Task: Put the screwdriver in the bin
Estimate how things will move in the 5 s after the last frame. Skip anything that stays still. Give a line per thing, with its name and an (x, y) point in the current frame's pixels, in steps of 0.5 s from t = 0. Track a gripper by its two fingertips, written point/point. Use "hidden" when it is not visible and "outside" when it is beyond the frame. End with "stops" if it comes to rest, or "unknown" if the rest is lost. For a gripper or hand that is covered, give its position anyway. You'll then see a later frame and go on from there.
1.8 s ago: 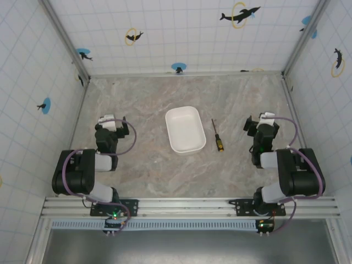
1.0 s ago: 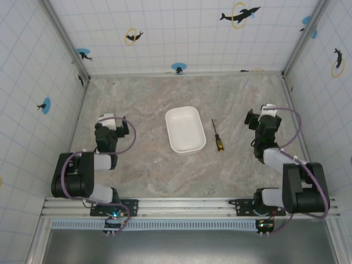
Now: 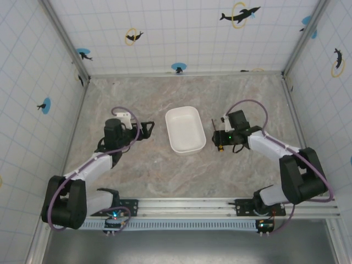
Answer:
black and yellow screwdriver: (217, 136) (217, 136) (217, 136) (218, 135) (213, 94) (192, 104) (187, 120) (187, 132) (186, 134) stops
robot's left gripper: (139, 124)/(153, 123) (143, 128)/(156, 126) (144, 129)/(157, 127) (144, 129)/(157, 127) (144, 131)/(157, 129) (143, 131)/(157, 130) (143, 131)/(156, 130) (143, 132)/(156, 130) (143, 132)/(157, 130) (143, 132)/(156, 130) (138, 121)/(153, 120)
robot's right gripper: (213, 139)/(228, 138) (213, 144)/(224, 142) (214, 143)/(221, 142) (216, 143)/(220, 143) (215, 102)/(220, 103) (189, 108)/(194, 109) (187, 133)/(191, 132) (188, 140)/(192, 139) (186, 141)/(191, 141) (184, 141)/(194, 139) (182, 130)/(195, 127)

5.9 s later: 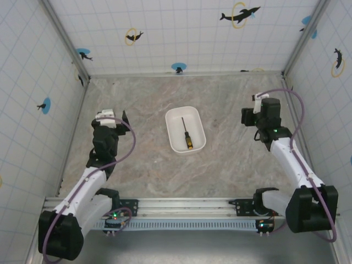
robot's left gripper: (102, 114)/(123, 112) (97, 119)/(118, 116) (98, 124)/(118, 121) (102, 123)/(121, 121) (103, 122)/(122, 120) (103, 121)/(122, 119) stops
robot's right gripper: (242, 110)/(257, 109) (250, 114)/(265, 116) (255, 114)/(270, 117) (254, 114)/(269, 118) stops

